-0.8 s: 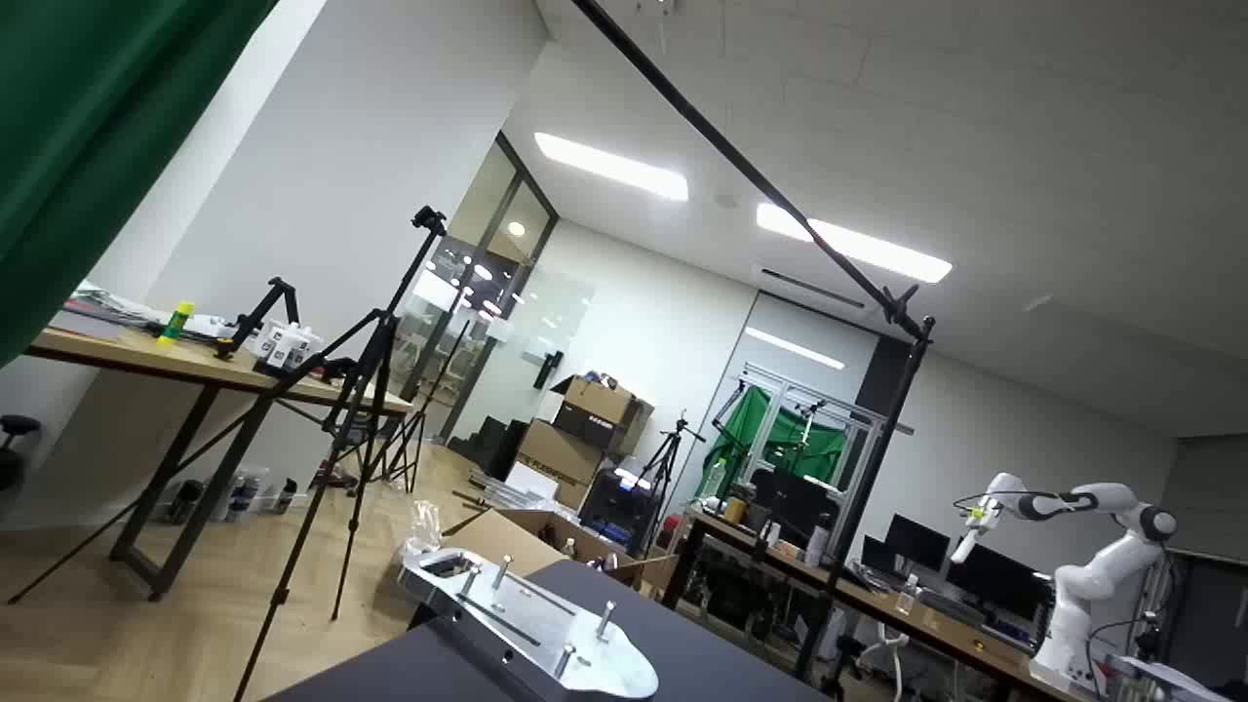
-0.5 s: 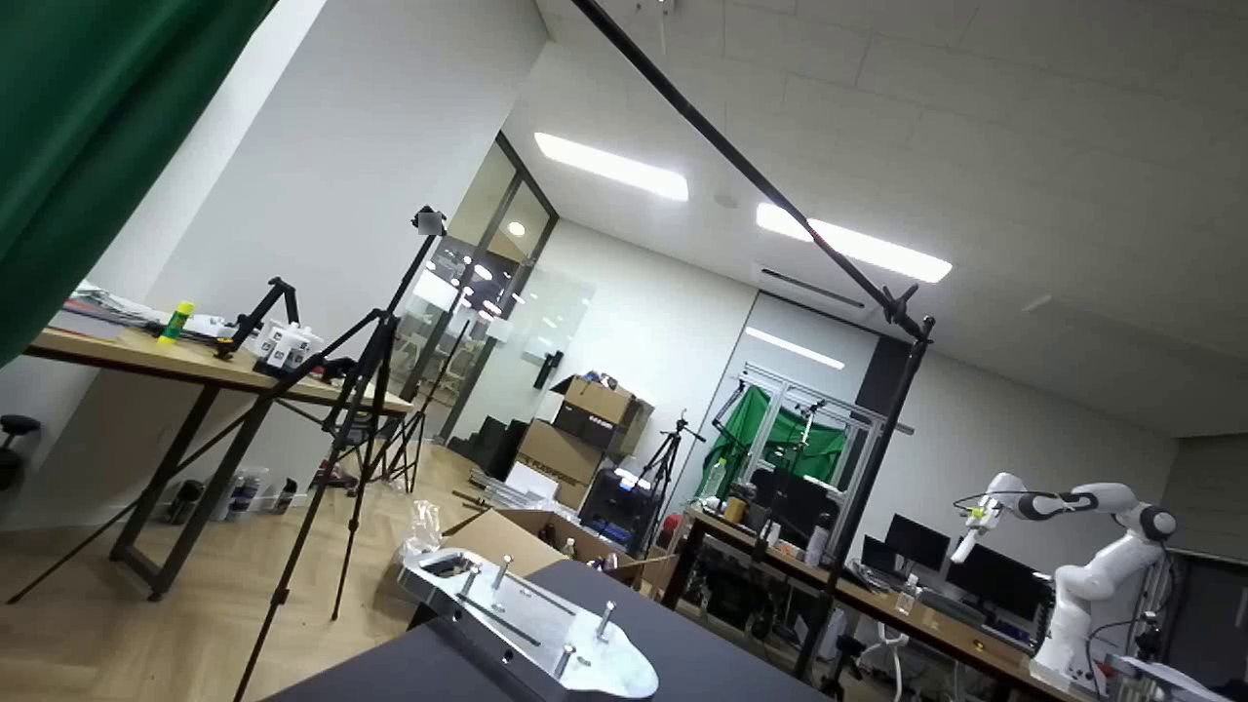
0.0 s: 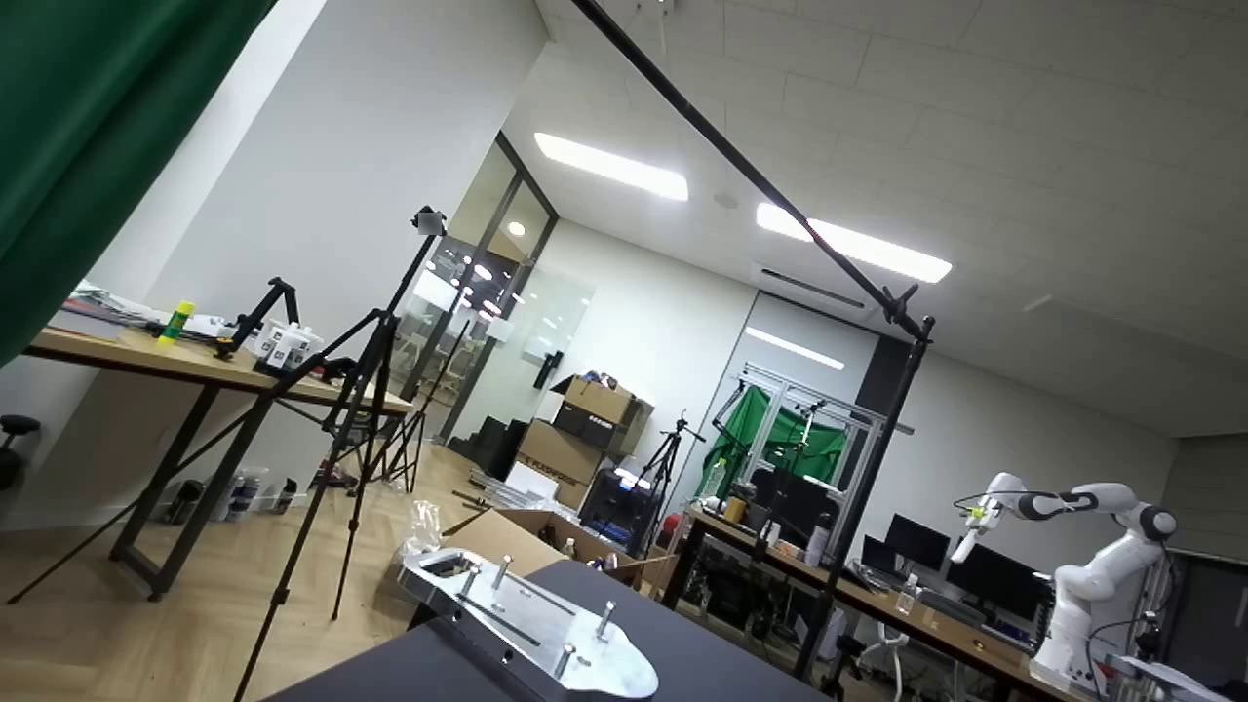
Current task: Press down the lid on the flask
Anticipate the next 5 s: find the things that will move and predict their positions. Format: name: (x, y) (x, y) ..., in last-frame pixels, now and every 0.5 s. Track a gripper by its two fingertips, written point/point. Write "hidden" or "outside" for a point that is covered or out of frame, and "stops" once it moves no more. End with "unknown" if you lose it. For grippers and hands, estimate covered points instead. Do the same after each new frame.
black robot gripper: outside outside outside outside outside outside (1184, 667)/(1213, 677) (1157, 676)/(1186, 686) (1155, 684)/(1181, 693) (1159, 690)/(1180, 697) (1153, 679)/(1170, 685)

